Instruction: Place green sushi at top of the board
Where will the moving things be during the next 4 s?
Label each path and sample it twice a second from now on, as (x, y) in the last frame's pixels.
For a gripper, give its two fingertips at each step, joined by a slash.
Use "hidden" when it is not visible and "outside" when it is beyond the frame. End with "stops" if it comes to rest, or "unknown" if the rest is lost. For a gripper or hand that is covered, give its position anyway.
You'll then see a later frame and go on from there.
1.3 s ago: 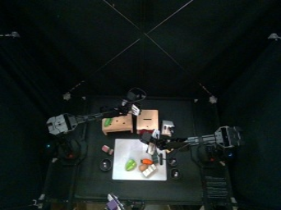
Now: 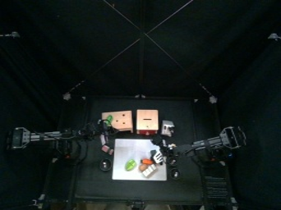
robot's left gripper: (119, 130)/(119, 134) (119, 137)/(119, 142) stops
robot's right gripper: (150, 160)/(156, 155) (150, 157)/(158, 153) (149, 157)/(157, 153) (148, 157)/(157, 153) (147, 156)/(154, 153) (142, 148)/(149, 146) (138, 146)/(145, 145) stops

